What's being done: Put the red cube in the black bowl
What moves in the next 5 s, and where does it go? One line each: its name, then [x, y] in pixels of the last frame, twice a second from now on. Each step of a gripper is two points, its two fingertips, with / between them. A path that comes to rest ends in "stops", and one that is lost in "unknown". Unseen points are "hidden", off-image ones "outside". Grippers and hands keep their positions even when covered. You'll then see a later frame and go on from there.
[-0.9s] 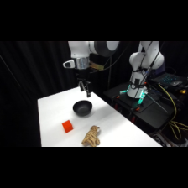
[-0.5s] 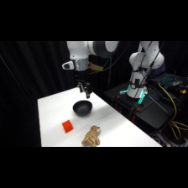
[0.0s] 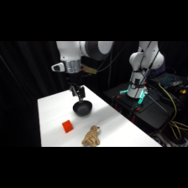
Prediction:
red cube: [68, 126] [68, 126] [68, 126] [68, 126] [68, 126] [68, 126] [68, 126] [68, 124] [69, 122] [71, 117] [75, 109]
gripper: [76, 96]/[82, 103] [68, 104]/[75, 112] [63, 110]/[68, 118] [62, 116]/[66, 124] [62, 120]/[65, 129] [64, 122]/[66, 132] [66, 124]/[69, 134] [67, 124]/[69, 134] [68, 124]/[69, 130] [69, 113]/[70, 118] [76, 101]/[78, 106]

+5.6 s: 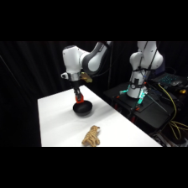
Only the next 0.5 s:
red cube: [80, 99] [80, 109]

